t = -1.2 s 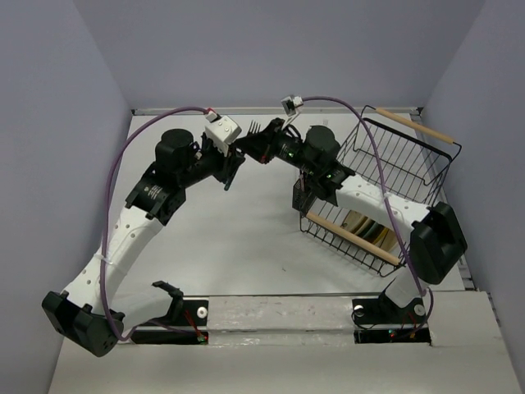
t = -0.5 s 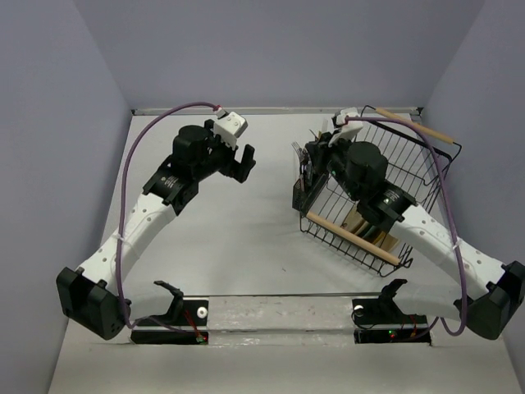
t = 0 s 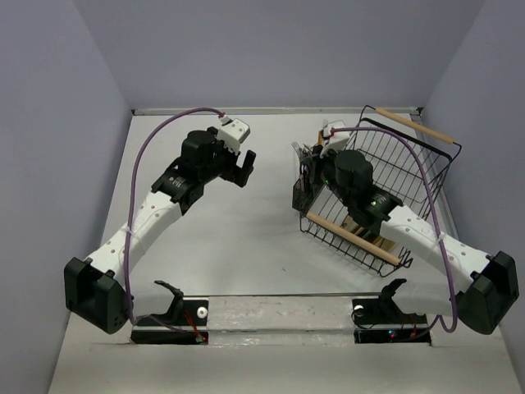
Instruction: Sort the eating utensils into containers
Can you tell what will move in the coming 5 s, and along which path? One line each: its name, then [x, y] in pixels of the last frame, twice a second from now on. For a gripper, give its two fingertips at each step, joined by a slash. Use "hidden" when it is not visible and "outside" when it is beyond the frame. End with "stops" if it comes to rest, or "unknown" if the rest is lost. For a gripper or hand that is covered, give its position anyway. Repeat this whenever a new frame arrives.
white chopstick: [295, 167] [295, 167] [295, 167] [295, 167] [295, 167] [295, 167] [276, 179] [260, 187] [258, 188] [248, 181] [238, 152]
robot's left gripper: [229, 152]/[253, 167] [230, 152]/[253, 168] [231, 155]/[254, 170] [245, 166]/[266, 178] [278, 159]/[298, 170] [277, 158]/[296, 168] [279, 172]/[281, 173] [266, 177]/[269, 178] [258, 188]/[260, 190] [251, 190]/[251, 190] [237, 143]/[237, 143]
robot's right gripper: [305, 156]/[305, 156] [304, 142]/[304, 142] [298, 158]/[298, 158] [295, 162]/[310, 156] [307, 164]/[323, 159] [311, 168]/[327, 163] [315, 168]/[331, 163] [327, 168]/[344, 163] [328, 171]/[345, 167] [323, 177]/[340, 171] [294, 172]/[316, 158]

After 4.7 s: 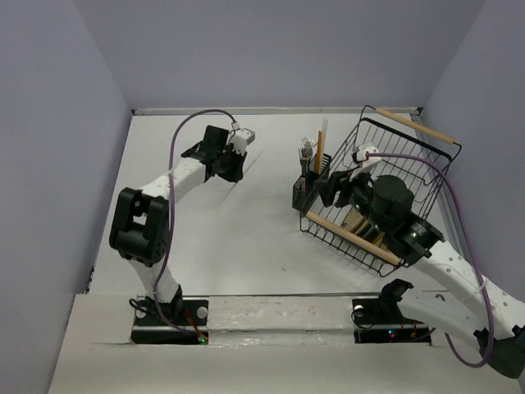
white chopstick: [242, 176] [235, 136] [232, 140] [241, 142] [282, 136] [331, 130] [331, 133] [326, 141] [321, 152] stops
robot's left gripper: [244, 178]/[244, 178] [233, 139]/[233, 139] [232, 142]/[232, 142] [233, 144]/[233, 144] [204, 140]/[231, 156] [184, 160]/[212, 171] [181, 162]/[209, 173] [181, 165]/[209, 176] [179, 167]/[206, 178] [159, 179]/[187, 187] [150, 193]/[178, 199]
robot's right gripper: [313, 181]/[329, 174] [277, 151]/[295, 137] [237, 137]/[246, 130] [227, 134]/[227, 134] [287, 108]/[287, 108] [321, 120]/[321, 120] [328, 120]/[328, 120] [321, 134]/[321, 134] [322, 130]/[343, 126] [399, 162]/[427, 173] [411, 186]/[436, 205]

